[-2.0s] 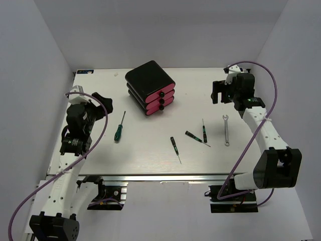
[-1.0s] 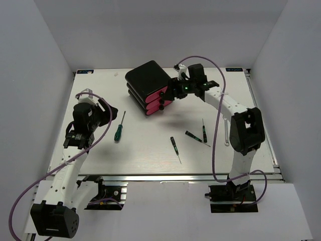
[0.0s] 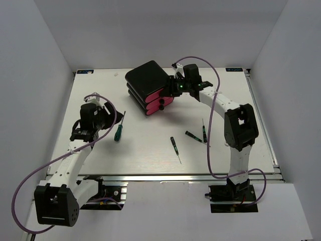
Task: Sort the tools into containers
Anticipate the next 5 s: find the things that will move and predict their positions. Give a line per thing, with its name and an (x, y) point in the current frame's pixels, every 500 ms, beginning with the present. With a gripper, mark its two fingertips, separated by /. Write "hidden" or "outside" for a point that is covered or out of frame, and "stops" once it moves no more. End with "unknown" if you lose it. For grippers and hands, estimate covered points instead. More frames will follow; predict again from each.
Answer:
pink drawer with black knob: (151, 84) (162, 99) (164, 101) (166, 102) stops
large green screwdriver: (120, 128) (120, 128) (120, 128) (120, 128) (137, 113) (160, 104) (161, 100) (163, 102) (167, 105) stops
robot's left gripper: (113, 119)/(122, 115) (116, 129)/(126, 124) (116, 135)/(127, 132) (117, 133)/(122, 132) (129, 115)/(134, 115) (156, 109)/(161, 109) (159, 105)/(165, 105) (161, 108)/(167, 107) (161, 102)/(170, 101) (143, 101)/(150, 101) (136, 108)/(145, 106)
robot's right gripper: (160, 95)/(163, 95) (173, 113)/(176, 113) (175, 116)/(181, 115) (178, 115)/(184, 113) (184, 115)/(191, 111) (187, 114)/(194, 110) (190, 114)/(197, 111) (190, 114)/(198, 110) (196, 120)/(209, 114) (197, 123)/(197, 123) (184, 116)/(184, 116)

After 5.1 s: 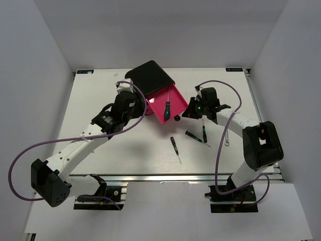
black drawer cabinet: (150, 87) (144, 82) (144, 82) (144, 82) (143, 82) (142, 81) (140, 81) (140, 81) (142, 82) stops
pink drawer with black knob: (167, 102) (162, 94) (162, 94) (162, 94) (161, 94) (160, 92) (158, 91) (159, 89) (164, 89) stops
pink drawer with black knob: (152, 90) (146, 85) (146, 85) (146, 85) (146, 85) (145, 84) (143, 83) (143, 83) (145, 84) stops
pink drawer with black knob: (152, 96) (147, 91) (147, 91) (147, 91) (146, 91) (145, 90) (143, 89) (143, 89) (145, 90) stops
large green screwdriver: (168, 105) (164, 98) (164, 98) (164, 98) (163, 97) (162, 95) (160, 95) (159, 92) (165, 93) stops
robot's left gripper: (135, 108)/(145, 106) (130, 105)/(144, 102) (121, 68)/(135, 65) (123, 61)/(136, 60) (129, 62)/(141, 63) (128, 62)/(139, 63) (127, 62)/(138, 63) (126, 62)/(137, 63) (131, 64)/(141, 65) stops
robot's right gripper: (183, 115)/(183, 115) (177, 103)/(177, 103) (174, 102)/(179, 104) (181, 106)/(181, 106) (177, 108)/(177, 108) (175, 102)/(175, 102) (173, 102)/(173, 102) (173, 94)/(173, 94) (178, 93)/(178, 93) (187, 103)/(187, 103) (176, 102)/(176, 102)

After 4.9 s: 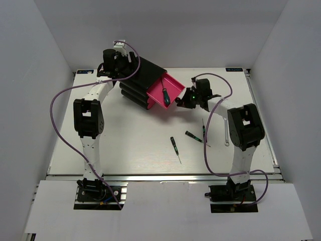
pink drawer with black knob: (164, 89) (155, 84) (149, 80) stops
pink drawer with black knob: (145, 84) (146, 85) (148, 85) (149, 86) (150, 86) (152, 87) (163, 95) (168, 98) stops
large green screwdriver: (165, 93) (157, 86) hidden hidden hidden hidden hidden hidden hidden hidden hidden
robot's left gripper: (131, 65)/(141, 65) (131, 65)/(141, 66) (135, 65)/(145, 67) (136, 65)/(146, 66) (137, 66)/(147, 67) (137, 66)/(147, 67) (137, 67)/(147, 67) (136, 67)/(147, 67) (126, 66)/(137, 63) (114, 69)/(124, 64) (129, 122)/(140, 114)
robot's right gripper: (178, 105)/(178, 105) (172, 94)/(172, 94) (161, 90)/(161, 90) (163, 90)/(167, 91) (162, 94)/(168, 94) (162, 94)/(165, 95) (176, 102)/(179, 103) (179, 108)/(186, 108) (187, 113)/(197, 109) (204, 127)/(208, 125) (204, 133)/(207, 132)

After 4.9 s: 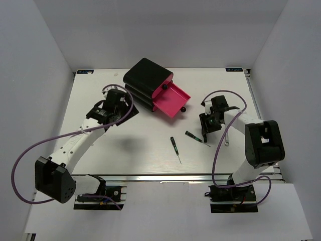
small black-green screwdriver: (204, 132) (199, 113) (178, 102) (174, 102) stops
small black-green screwdriver: (176, 149) (176, 149) (176, 149) (176, 149) (172, 148) (174, 148) (173, 148) (172, 110) (173, 100) (173, 103) (173, 103)
robot's left gripper: (126, 118)/(138, 111) (139, 128)/(151, 121) (143, 131)/(154, 124) (157, 129)/(169, 123) (166, 148)/(175, 145) (172, 146)/(178, 144) (172, 144)/(173, 143) (173, 102)/(174, 101) (170, 94)/(177, 94) (169, 87)/(171, 87) (130, 113)/(142, 111)
robot's right gripper: (203, 134)/(209, 132) (206, 129)/(206, 129) (175, 97)/(176, 97) (168, 99)/(172, 100) (200, 97)/(204, 97) (204, 116)/(208, 115) (203, 127)/(211, 124) (206, 131)/(206, 131) (202, 133)/(207, 129) (194, 142)/(200, 135) (195, 139)/(197, 137)

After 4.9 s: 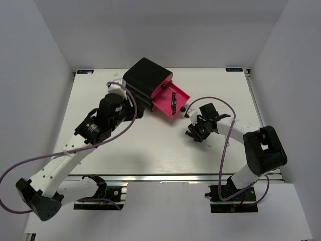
pink drawer with black knob: (170, 99) (170, 99) (170, 99) (170, 99) (170, 99) (170, 99) (168, 98) (155, 90) (151, 87) stops
small black-green screwdriver: (197, 139) (187, 123) (177, 110) (167, 97) (169, 98) (171, 98) (169, 97) hidden hidden hidden hidden
robot's left gripper: (132, 108)/(144, 106) (123, 123)/(137, 119) (124, 113)/(140, 109) (111, 81)/(126, 76) (118, 61)/(132, 59) (129, 68)/(141, 67) (133, 69)/(145, 68) stops
robot's right gripper: (195, 140)/(198, 137) (192, 133)/(192, 132) (176, 109)/(177, 109) (167, 94)/(169, 95) (172, 92)/(172, 92) (193, 107)/(193, 107) (185, 108)/(185, 108) (171, 91)/(171, 91) (164, 96)/(164, 96) (165, 98)/(169, 100) (162, 99)/(166, 101)

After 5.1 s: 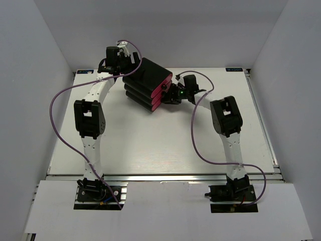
pink drawer with black knob: (150, 92) (159, 99) (169, 105) (172, 107) stops
silver wrench: hidden (226, 131) (226, 131) (226, 131) (226, 131) (226, 131) (226, 130) (219, 127) (200, 118) (182, 110) (172, 106)
robot's left gripper: (133, 70)/(145, 69) (134, 70)/(145, 69) (133, 70)/(144, 69) (133, 71)/(144, 69) (121, 70)/(134, 67) (96, 78)/(110, 70) (97, 103)/(111, 95) (96, 108)/(110, 99) (100, 112)/(113, 104) (101, 112)/(114, 104) (106, 101)/(119, 94)
robot's right gripper: (161, 101)/(164, 102) (169, 106)/(171, 107) (181, 114)/(184, 115) (183, 117)/(189, 119) (196, 119)/(208, 115) (222, 127)/(232, 126) (225, 130)/(228, 130) (225, 130)/(226, 130) (207, 116)/(208, 116) (173, 106)/(173, 106) (168, 103)/(173, 103)

